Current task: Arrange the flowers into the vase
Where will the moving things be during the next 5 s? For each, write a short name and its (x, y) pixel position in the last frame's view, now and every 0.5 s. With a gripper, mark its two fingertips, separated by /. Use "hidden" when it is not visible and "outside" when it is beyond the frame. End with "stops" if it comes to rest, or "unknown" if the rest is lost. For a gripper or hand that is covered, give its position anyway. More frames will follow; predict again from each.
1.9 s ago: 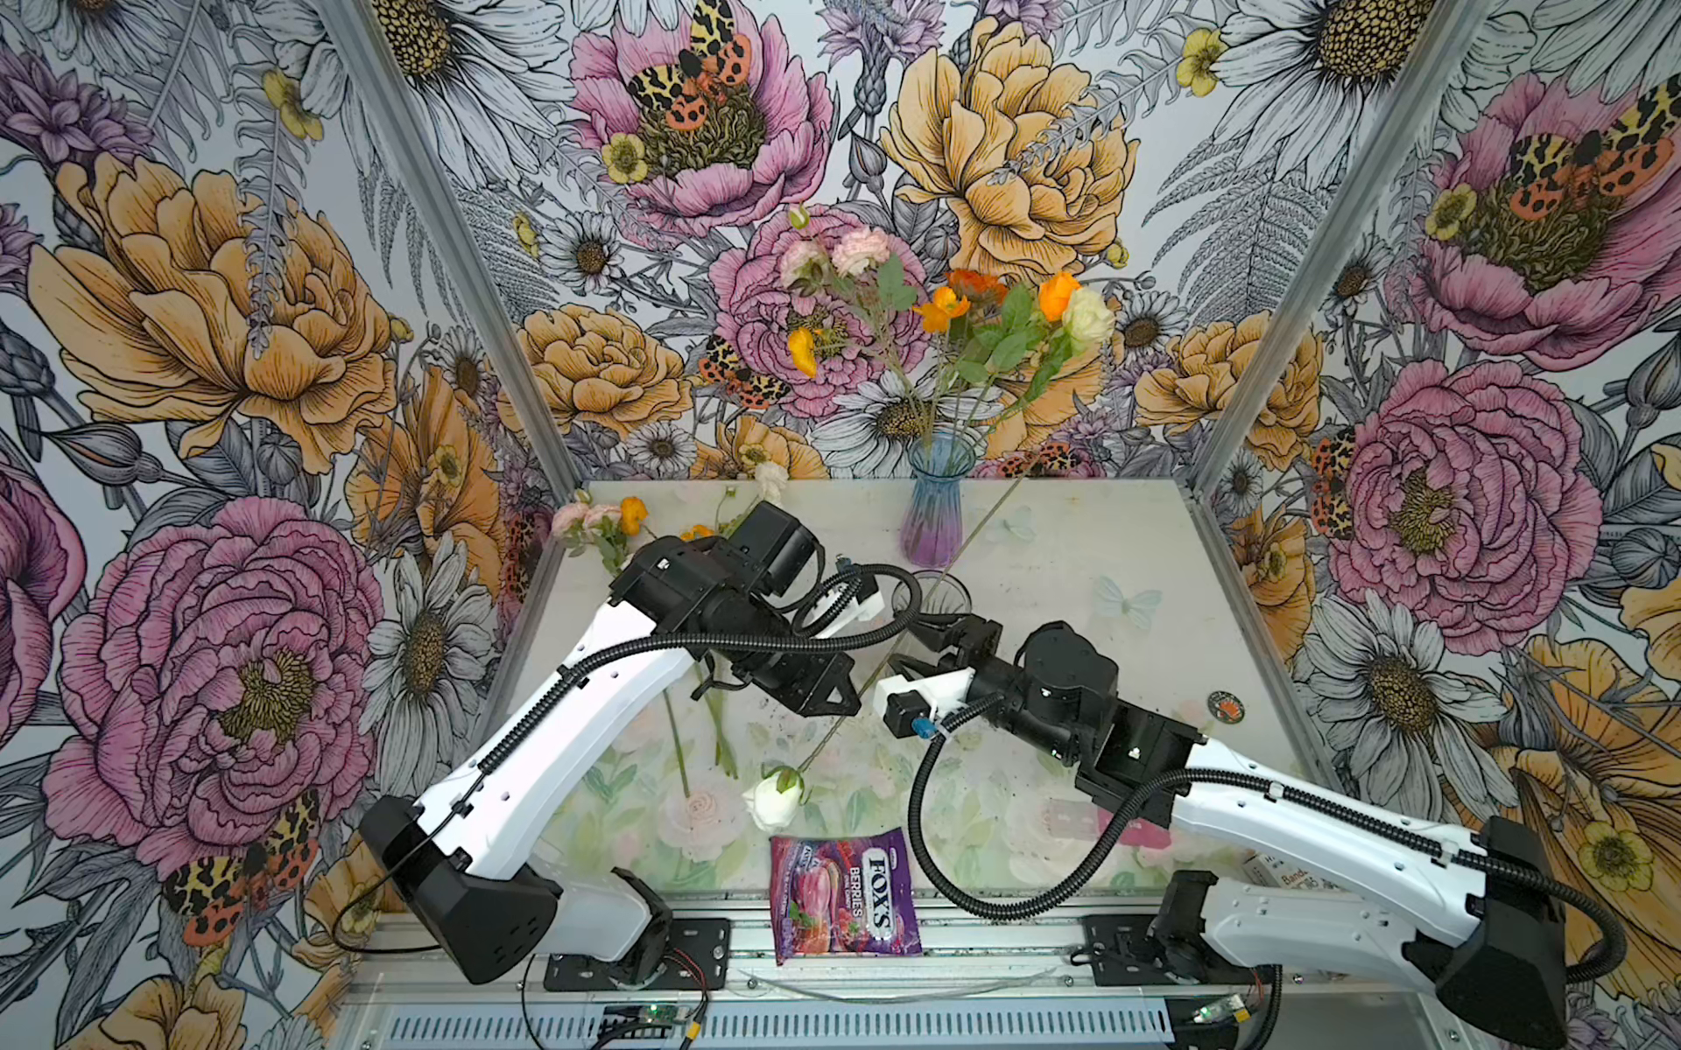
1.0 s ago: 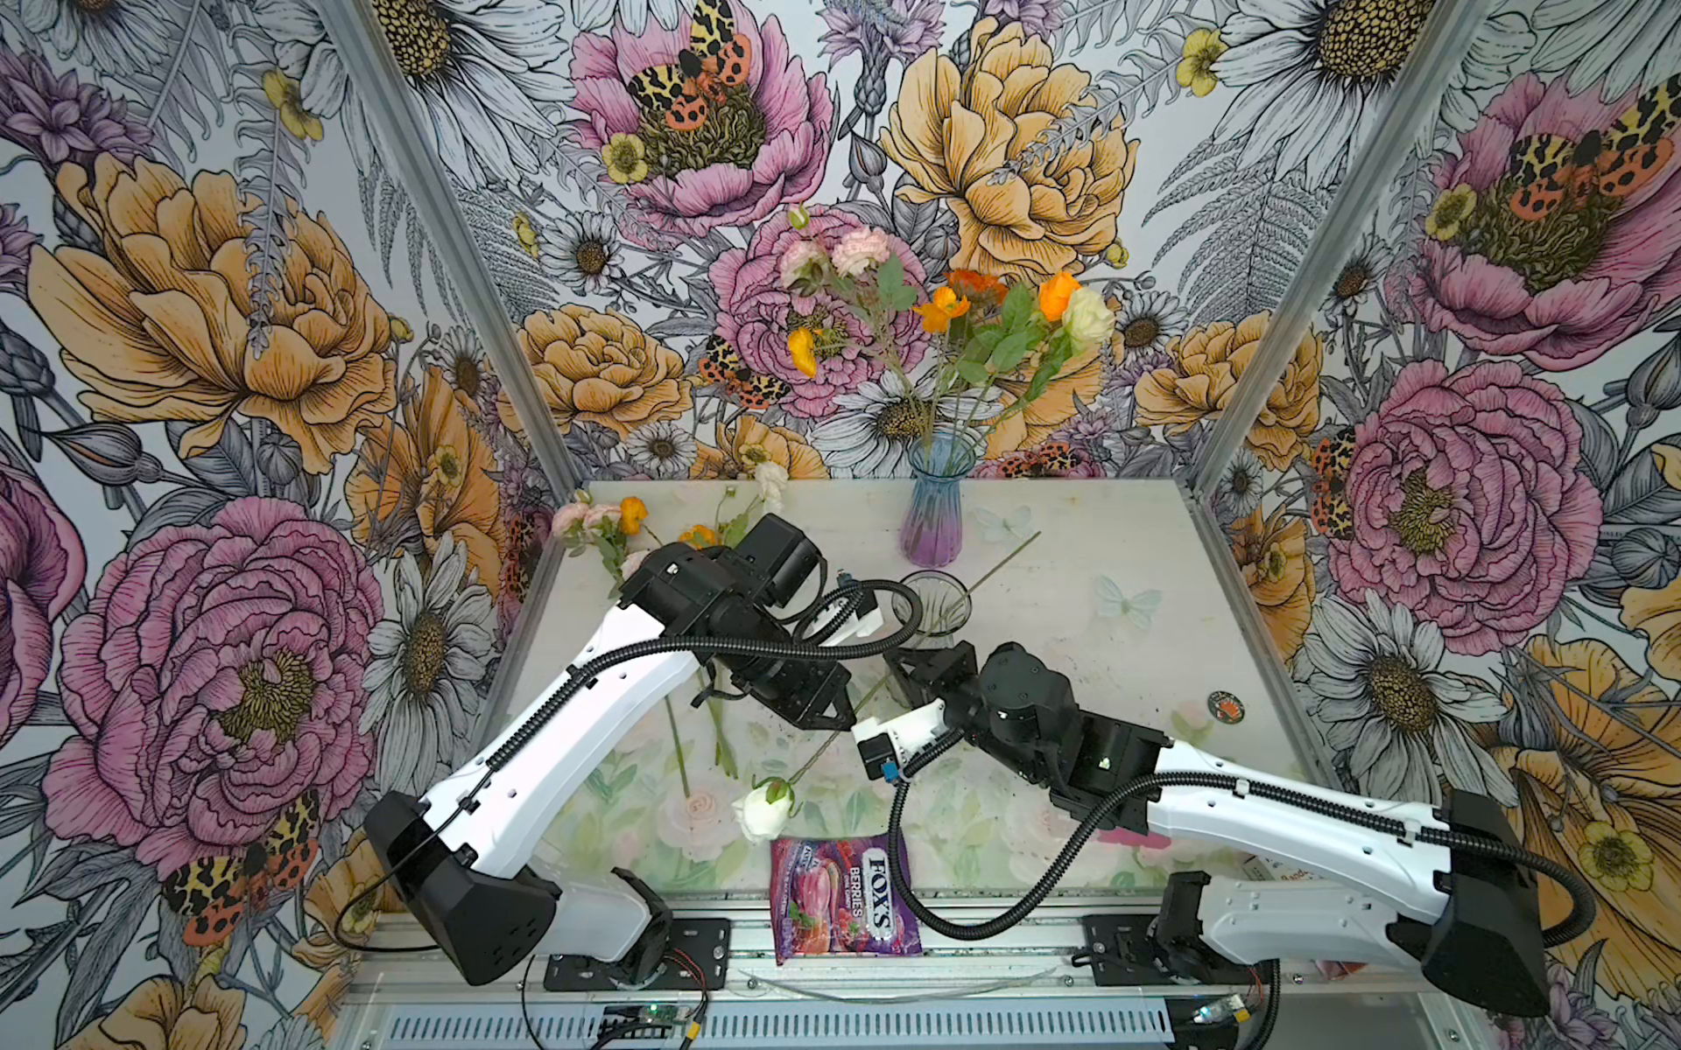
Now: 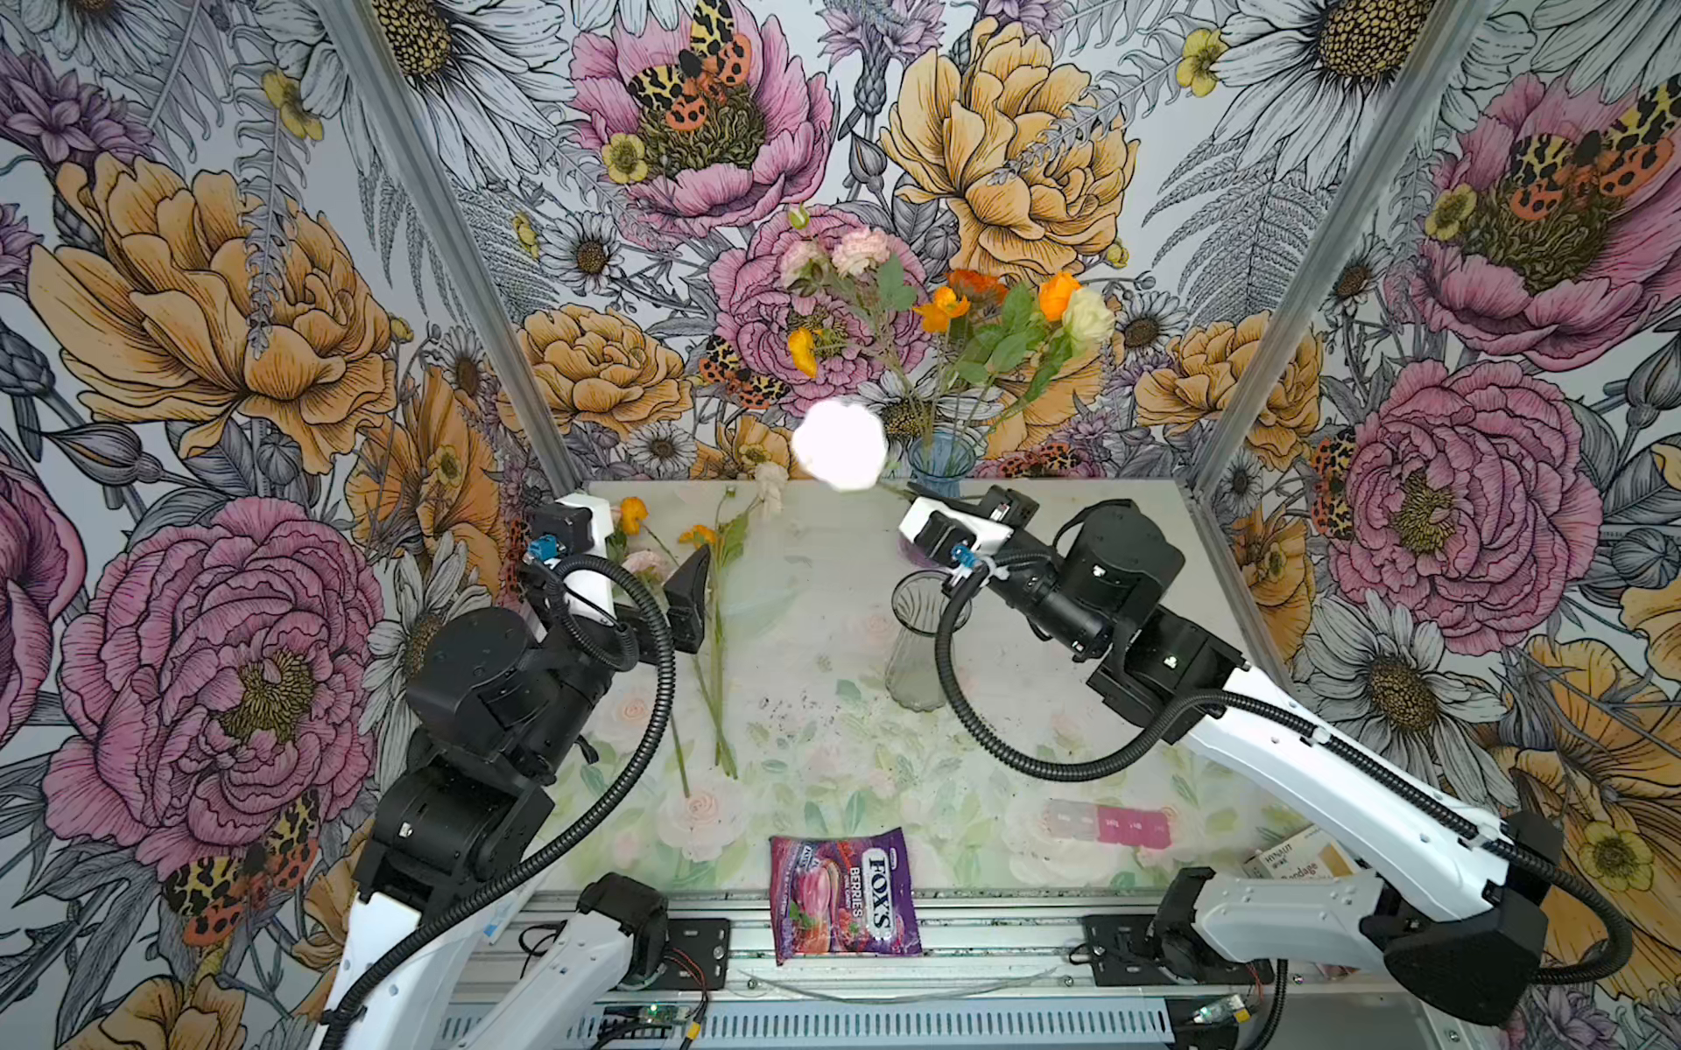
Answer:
white rose stem: (932, 483) (979, 427) (977, 457) (943, 554) (872, 538) stops
pink carnation stem: (683, 654) (683, 654) (683, 654) (683, 654) (683, 654) (683, 654) (683, 654) (683, 654) (670, 620) (669, 576) (780, 474)
robot's left gripper: (612, 529)/(708, 548) (701, 583)/(775, 624) (717, 594)/(786, 643) (733, 597)/(799, 646) (706, 593)/(777, 624) (668, 628)/(706, 618) (676, 663)/(702, 652) (694, 673)/(704, 669) (694, 634)/(698, 632) (677, 597)/(682, 595) (801, 524)/(806, 525)
robot's right gripper: (909, 488)/(911, 484) (926, 474)/(929, 471) (921, 518)/(924, 516) (919, 582)/(927, 575) (921, 592)/(974, 549) (911, 649)/(954, 582) (801, 783)/(824, 698) (793, 796)/(819, 711) (800, 766)/(835, 688) (848, 731)/(890, 660) (964, 622)/(1020, 581)

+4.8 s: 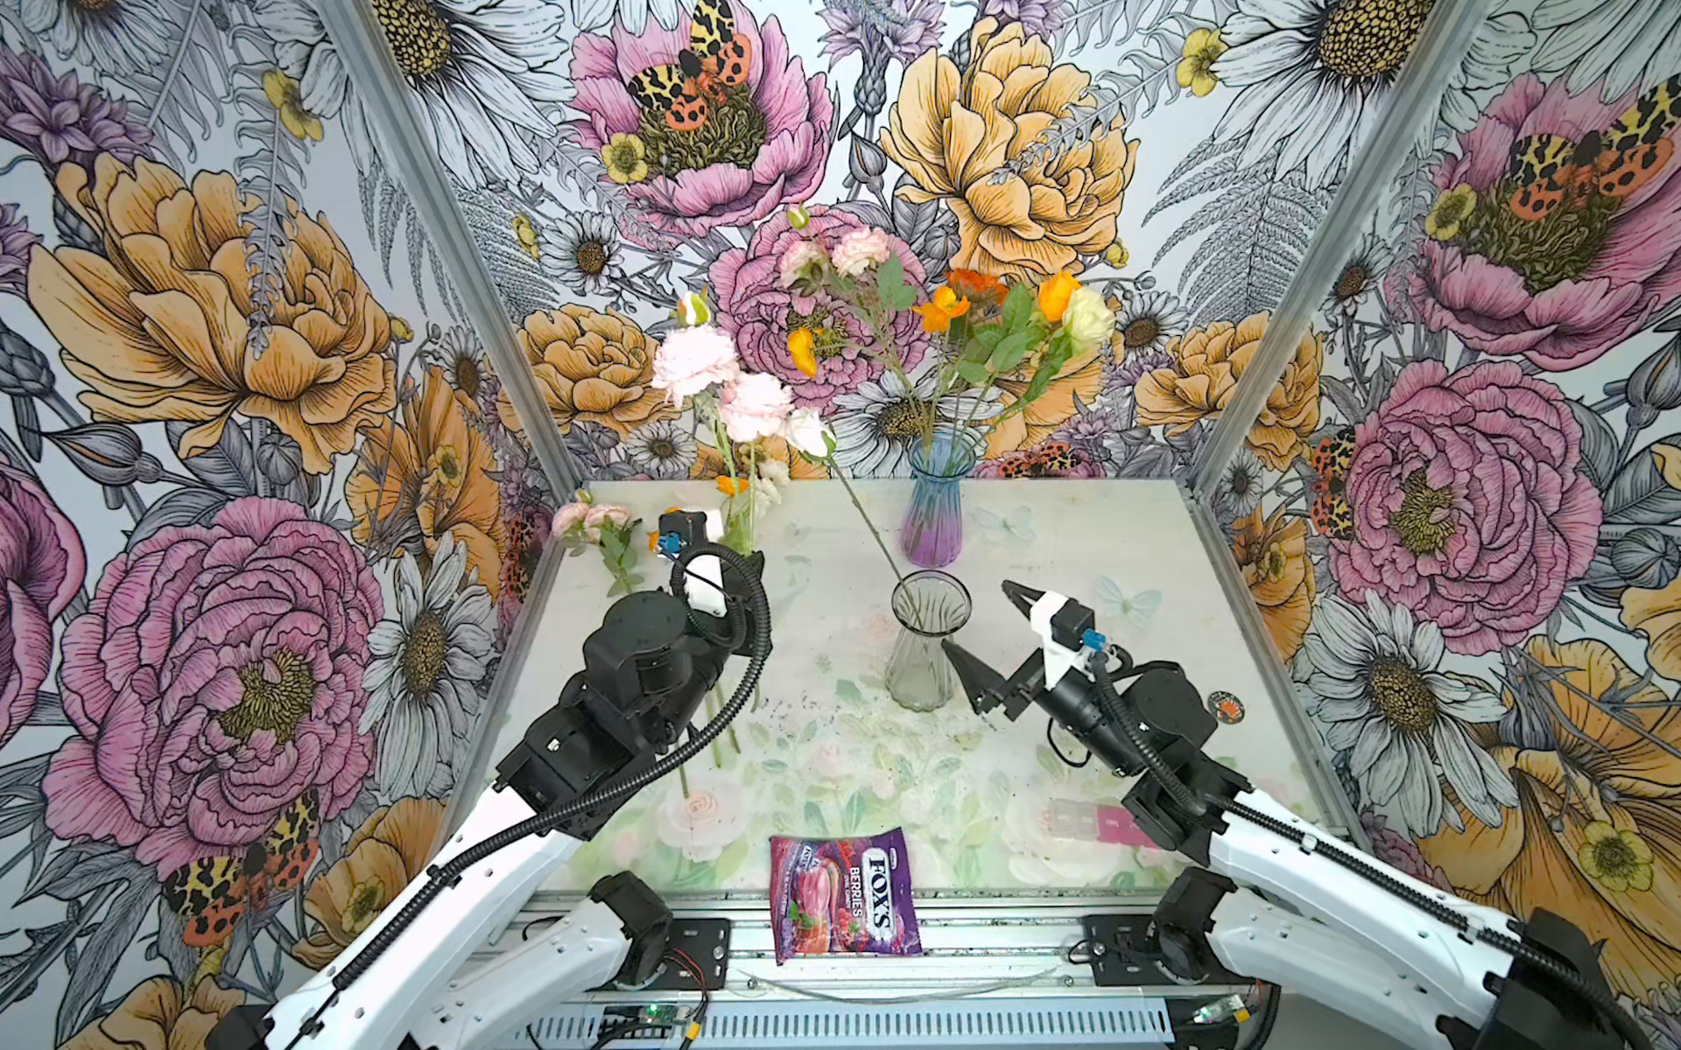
pink carnation stem: (717, 504) (907, 414) (983, 450) (990, 501) (969, 542) (962, 556) stops
robot's left gripper: (756, 555)/(761, 556) (915, 467)/(920, 469) (987, 506)/(992, 509) (972, 550)/(976, 553) (957, 566)/(963, 569) (939, 566)/(960, 578) (821, 551)/(852, 560) (655, 634)/(681, 623) (643, 647)/(668, 636) stops
robot's right gripper: (943, 641)/(1001, 587) (959, 632)/(1008, 595) (986, 663)/(1032, 621) (982, 681)/(1026, 641) (977, 684)/(1019, 644) (973, 684)/(1014, 644) (980, 672)/(1025, 630) (896, 723)/(932, 668) (869, 748)/(903, 689) stops

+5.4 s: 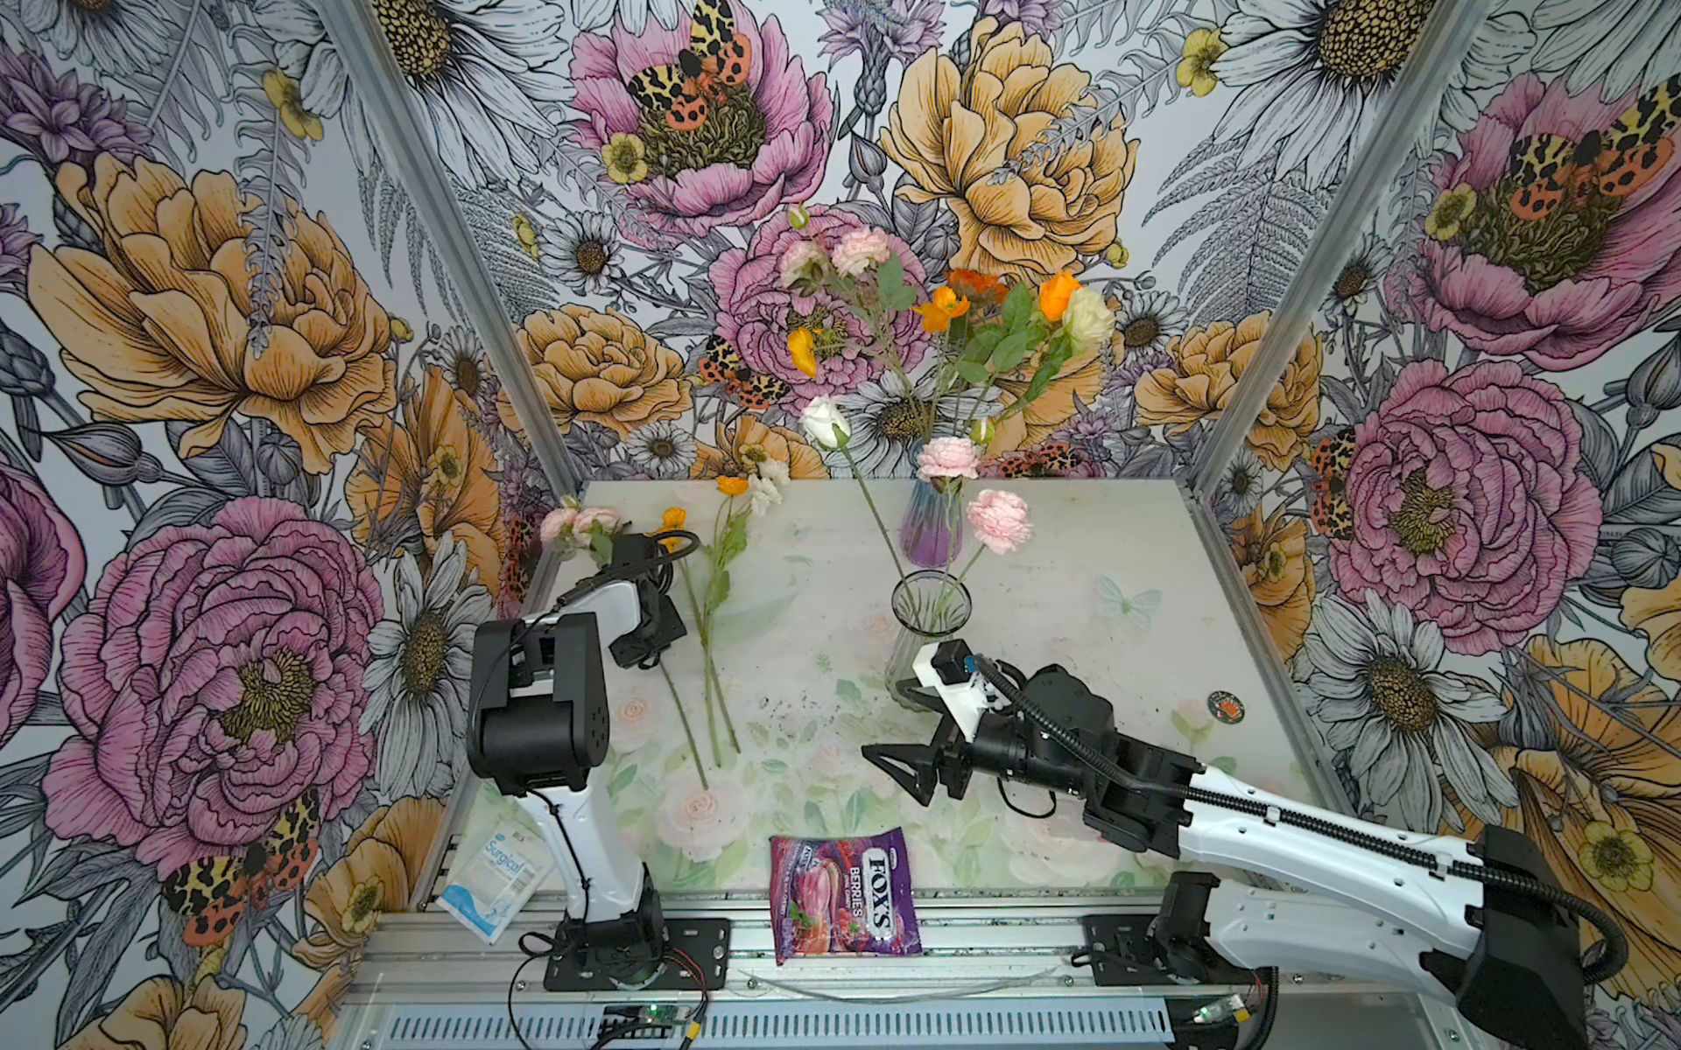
leafy pink peony stem: (625, 635) (685, 528) (789, 392) (929, 307) (918, 356) (885, 442) (892, 474) (860, 516) (801, 564) (806, 527) (806, 509)
robot's left gripper: (652, 646)/(655, 645) (709, 566)/(712, 565) (819, 512)/(823, 513) (937, 466)/(941, 468) (944, 491)/(947, 493) (932, 544)/(935, 545) (938, 571)/(942, 573) (919, 587)/(936, 592) (895, 590)/(949, 604) (857, 539)/(934, 542) (838, 582)/(912, 597)
robot's right gripper: (864, 749)/(896, 689) (913, 715)/(953, 658) (958, 696)/(1000, 646) (960, 705)/(1000, 656) (959, 706)/(999, 657) (952, 711)/(991, 663) (952, 712)/(990, 664) (950, 714)/(987, 666) (946, 712)/(983, 665) stops

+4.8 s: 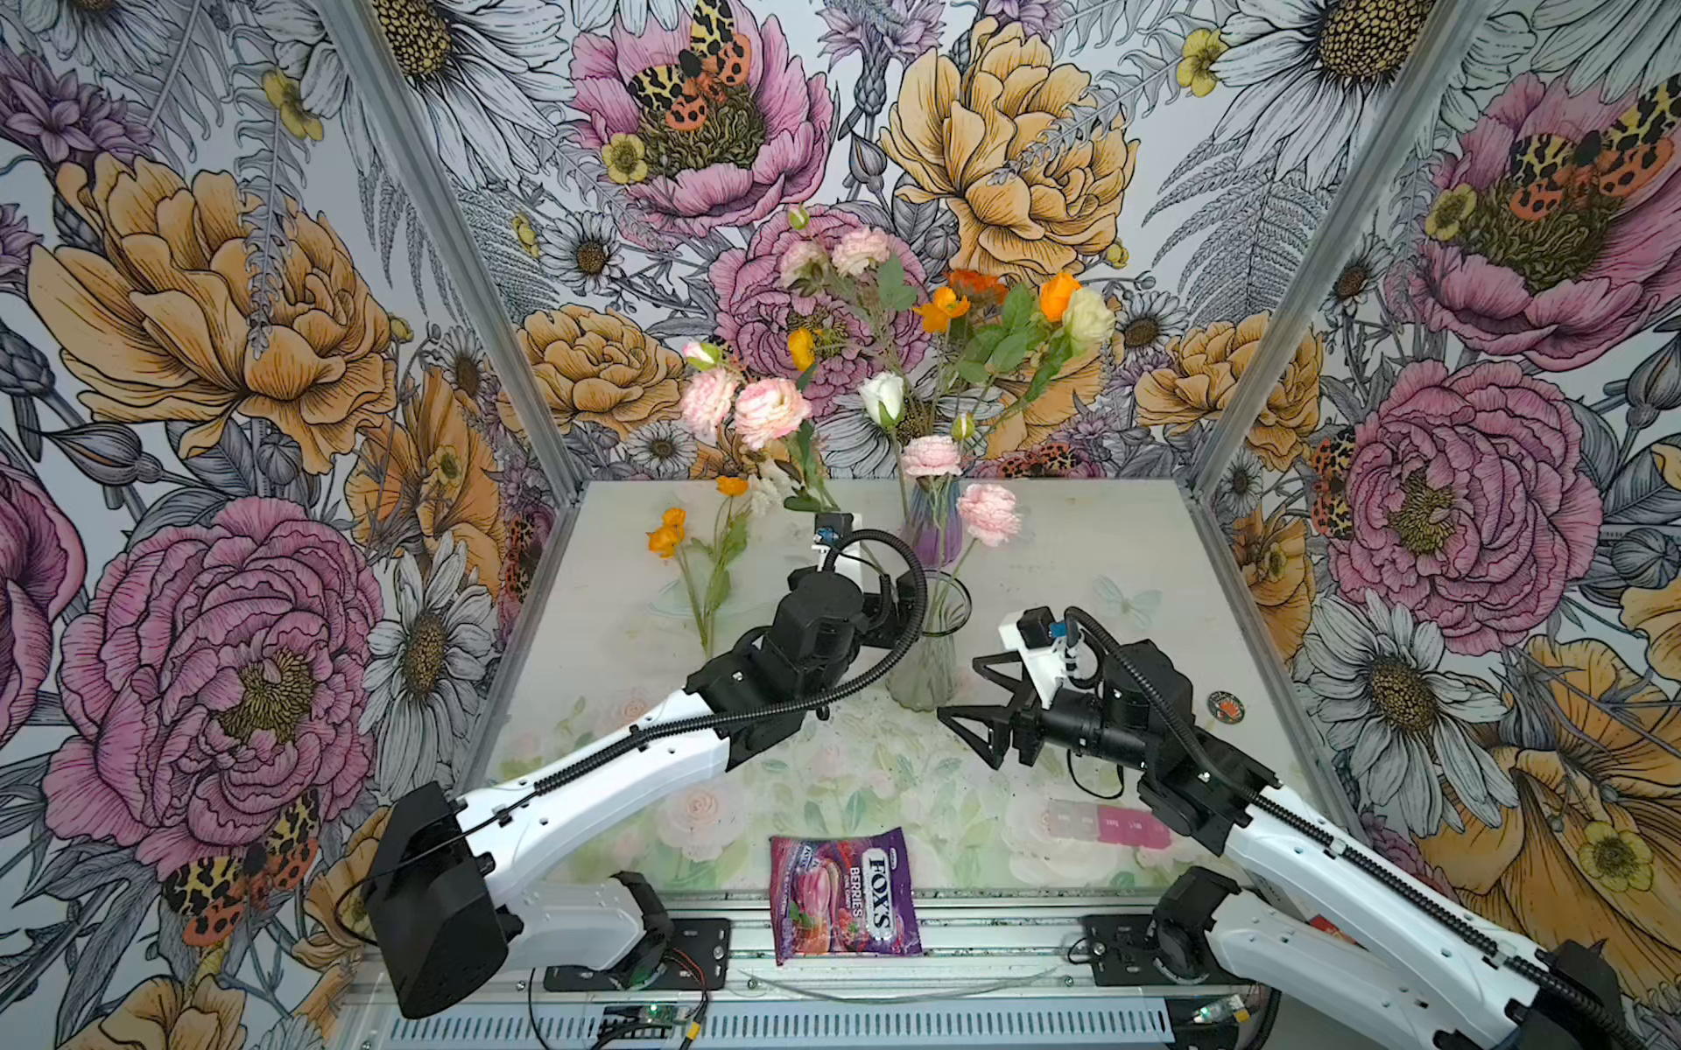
white poppy stem: (738, 606) (738, 606) (738, 606) (738, 606) (738, 606) (736, 604) (728, 596) (717, 584) (701, 575) (537, 505) (660, 484)
robot's left gripper: (843, 565)/(919, 571) (800, 613)/(871, 635) (680, 657)/(723, 644) (701, 647)/(725, 641) (702, 635)/(716, 631) (707, 633)/(720, 630) (717, 630)/(720, 629) (717, 604)/(720, 603) (696, 623)/(699, 622) (578, 619)/(582, 617) (650, 540)/(654, 540)
robot's right gripper: (938, 711)/(972, 665) (941, 710)/(975, 663) (914, 747)/(940, 687) (870, 778)/(892, 713) (864, 784)/(887, 717) (859, 784)/(882, 717) (859, 784)/(883, 717) (862, 781)/(885, 715) (862, 783)/(884, 718) (862, 774)/(885, 702) (852, 757)/(873, 685)

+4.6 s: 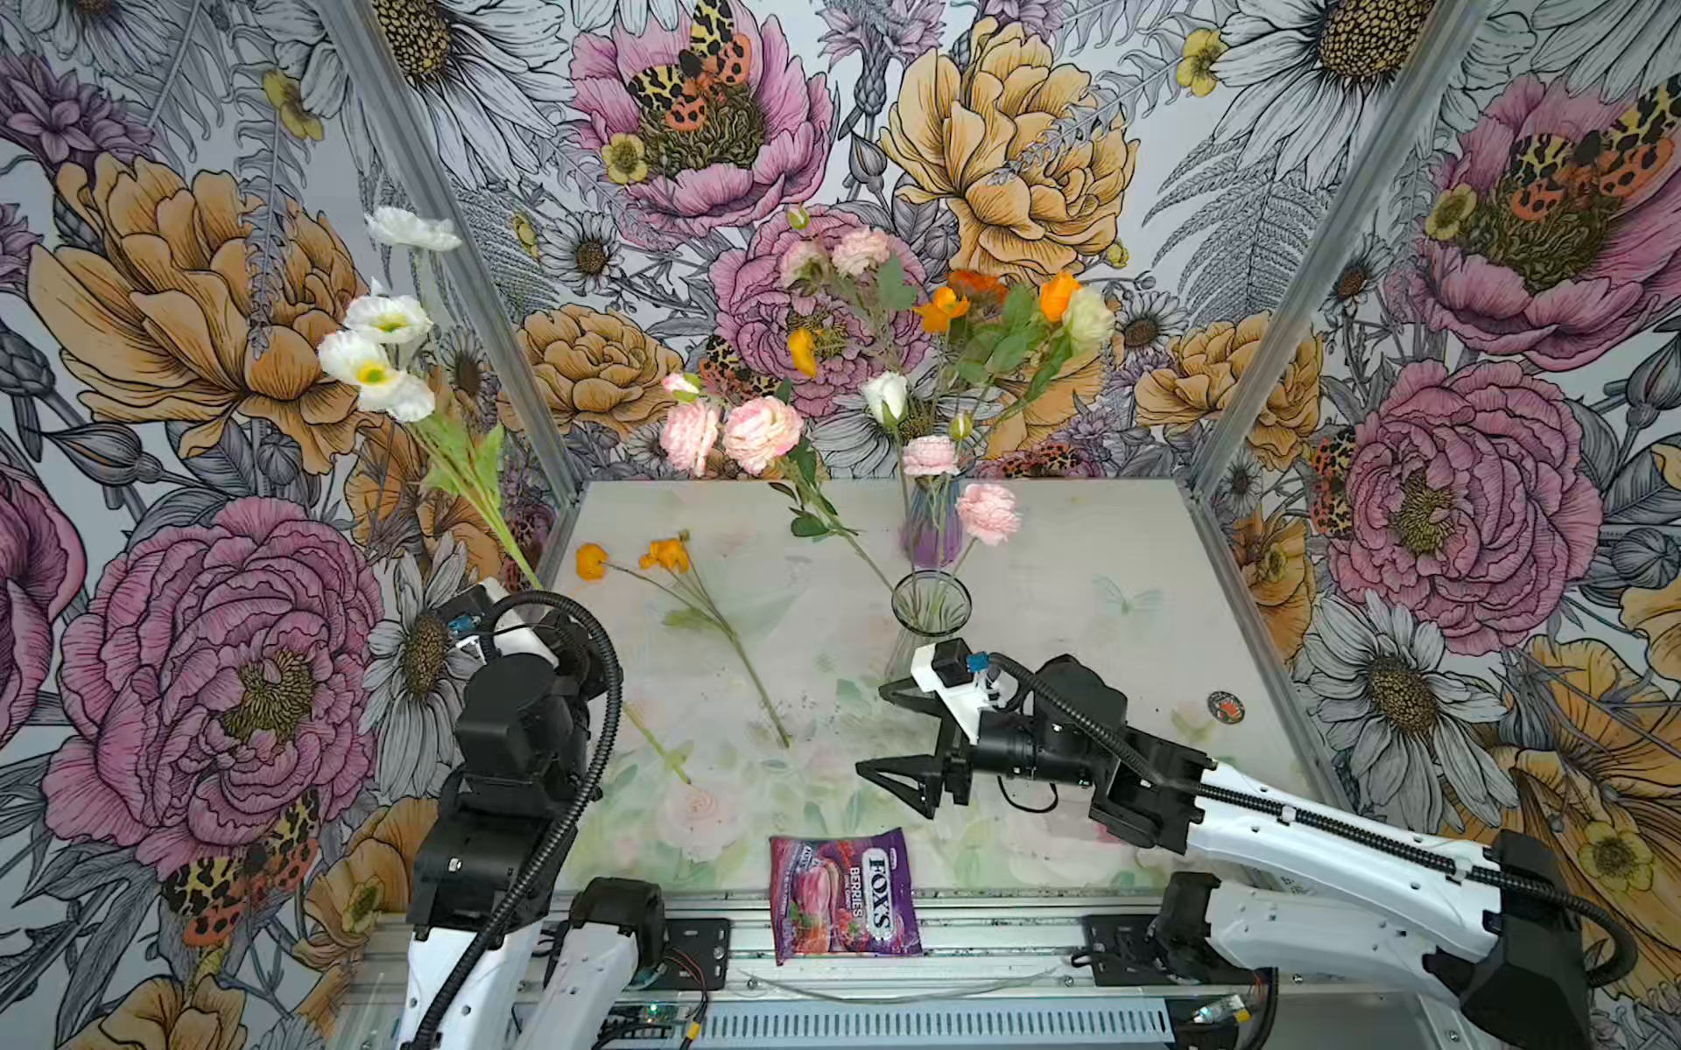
white poppy stem: (504, 491) (699, 482) (894, 473) (990, 460) (972, 464) (963, 469) (1012, 455) (1026, 405) (960, 450) (916, 511) (911, 518)
robot's left gripper: (559, 614)/(563, 612) (707, 535)/(710, 536) (876, 579)/(879, 582) (891, 585)/(894, 588) (888, 578)/(890, 581) (879, 577)/(884, 581) (819, 559)/(885, 622) (821, 577)/(875, 641) (832, 585)/(881, 649) stops
robot's right gripper: (857, 769)/(879, 696) (853, 736)/(876, 663) (897, 623)/(923, 567) (881, 592)/(896, 561) (877, 574)/(888, 552) (876, 559)/(878, 556) (908, 537)/(910, 534) (991, 486)/(994, 484) (965, 495)/(969, 493) (940, 561)/(943, 559) (934, 567)/(937, 565)

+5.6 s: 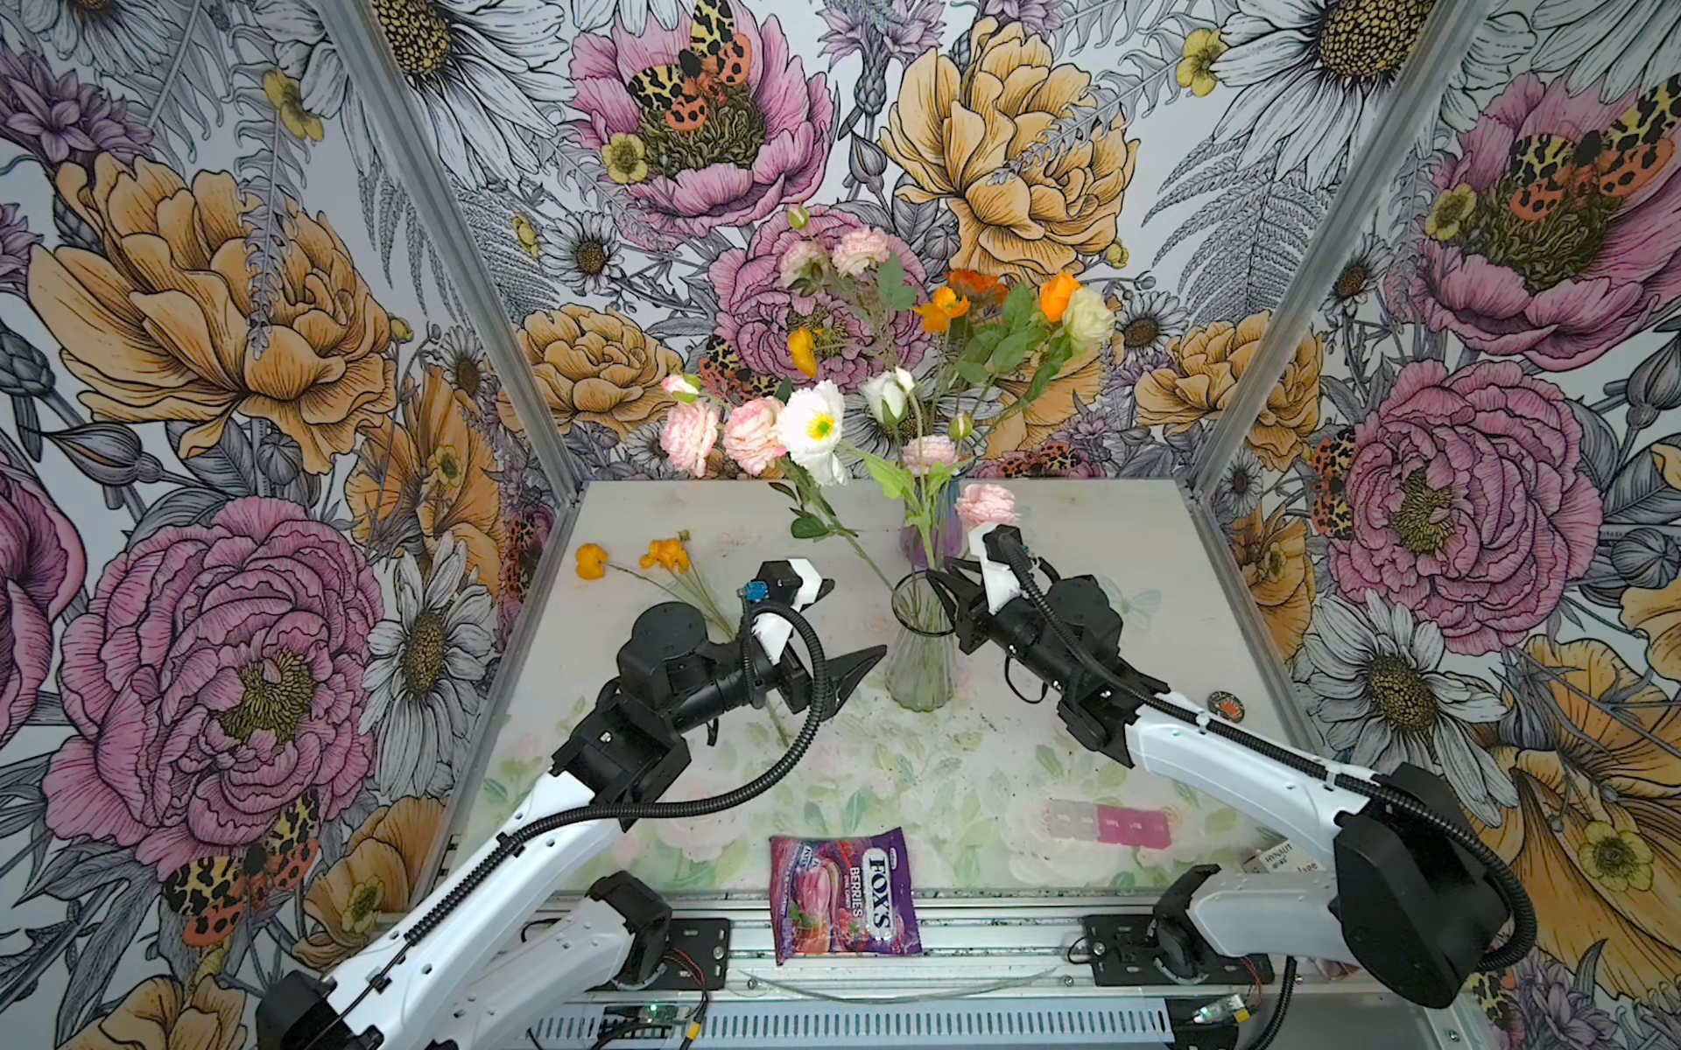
orange poppy stem: (686, 630) (686, 630) (686, 630) (686, 630) (685, 629) (684, 628) (679, 626) (662, 618) (648, 610) (634, 605) (596, 609)
robot's left gripper: (834, 586)/(883, 649) (828, 587)/(879, 648) (736, 641)/(771, 640) (721, 671)/(744, 657) (731, 645)/(745, 634) (728, 640)/(739, 631) (729, 628)/(732, 626) (709, 645)/(713, 645) (753, 660)/(755, 662) (756, 661)/(760, 664) (723, 654)/(770, 694)
robot's right gripper: (927, 573)/(943, 562) (935, 577)/(963, 558) (956, 634)/(1008, 580) (875, 755)/(911, 683) (860, 768)/(894, 695) (854, 776)/(886, 703) (840, 780)/(871, 712) (789, 737)/(804, 702) (749, 716)/(756, 699) (748, 712)/(750, 708) (736, 716)/(737, 712)

